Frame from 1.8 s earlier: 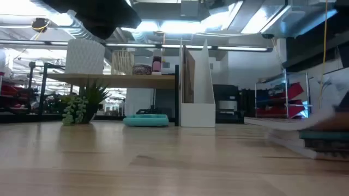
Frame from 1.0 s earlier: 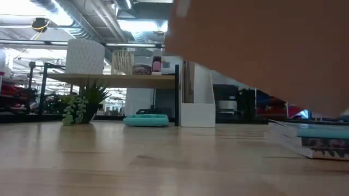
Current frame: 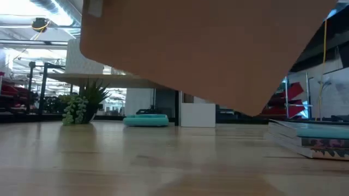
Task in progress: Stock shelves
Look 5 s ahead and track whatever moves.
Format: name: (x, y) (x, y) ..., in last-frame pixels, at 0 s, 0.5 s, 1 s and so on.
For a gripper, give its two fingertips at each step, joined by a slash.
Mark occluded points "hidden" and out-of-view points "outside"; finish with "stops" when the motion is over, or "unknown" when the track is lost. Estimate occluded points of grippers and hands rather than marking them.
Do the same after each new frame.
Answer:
orange-brown notebook: (210, 19) (190, 29) (199, 35) (226, 40) (209, 24) (181, 3) (205, 1) (227, 10) (217, 28) (205, 46) (192, 61)
right gripper: outside outside outside (219, 45)/(215, 47) outside outside outside (219, 1)/(223, 2) (214, 14)/(217, 15) (203, 36)/(206, 37) (187, 53)/(191, 54)

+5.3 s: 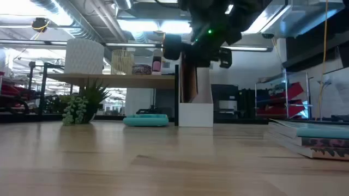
orange-brown notebook: (190, 72) (189, 75) (187, 81) (184, 83) (185, 79) (185, 76) (185, 72) (188, 62) (185, 54) (183, 48) (187, 61)
thin tan notebook: (183, 86) (183, 86) (182, 86) (180, 86) (180, 86) (180, 85) (180, 85) (183, 82) (182, 77) (182, 75) (183, 79)
right gripper: (185, 64)/(190, 64) (185, 67)/(189, 67) (182, 72)/(187, 72) (179, 76)/(184, 76) (180, 75)/(184, 76) (179, 71)/(184, 72) (179, 67)/(183, 68) (178, 59)/(183, 58) (176, 52)/(181, 52) (176, 46)/(181, 46) (176, 50)/(185, 48)

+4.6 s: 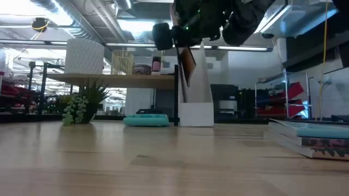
orange-brown notebook: (183, 47) (188, 64) (193, 81) (194, 89) stops
teal notebook: (319, 130) (319, 130) (319, 130) (319, 130) (319, 130) (319, 130) (318, 130) (293, 130) (263, 131) (262, 130) (256, 129)
purple floral notebook: (320, 139) (320, 139) (320, 139) (320, 139) (320, 139) (320, 139) (320, 139) (312, 140) (302, 140) (302, 139) (299, 137)
peach notebook with green leaf pattern: (320, 148) (320, 148) (320, 148) (320, 148) (320, 148) (320, 148) (320, 149) (314, 149) (304, 148) (303, 148) (299, 146)
thin tan notebook: (182, 75) (184, 80) (186, 85) stops
right gripper: (176, 45)/(181, 45) (177, 51)/(186, 48) (178, 56)/(191, 52) (177, 56)/(194, 51) outside outside outside (318, 125)/(316, 139) (269, 121)/(276, 149) (249, 107)/(298, 162) (263, 123)/(258, 139)

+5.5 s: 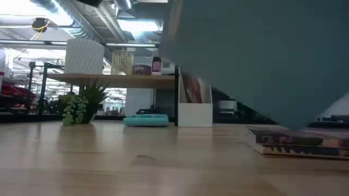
teal notebook: (270, 41) (228, 38) (212, 11) (214, 1) hidden hidden hidden (292, 1) (287, 5) (241, 14) (194, 20)

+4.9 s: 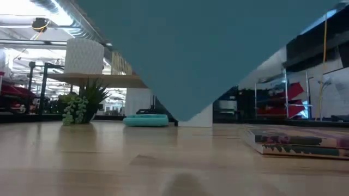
teal notebook: (202, 16) (164, 33) (173, 21) (183, 9) (181, 3) (192, 1) (192, 11) (192, 11) (201, 6) (206, 3) (192, 11)

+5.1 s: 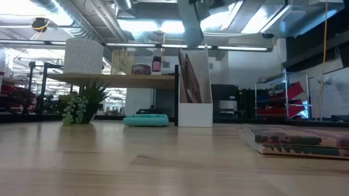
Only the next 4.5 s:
teal notebook: (189, 14) (182, 23) (189, 42) (187, 59) (191, 84) (193, 87) (193, 88) (193, 88) (193, 88) hidden
left gripper: outside outside outside outside outside outside outside outside (189, 56)/(194, 51) (251, 119)/(255, 113)
right gripper: (183, 2)/(191, 3) (178, 11)/(185, 13) (184, 25)/(190, 28) (181, 46)/(186, 46) (181, 49)/(187, 47) (168, 30)/(182, 30) outside outside outside outside

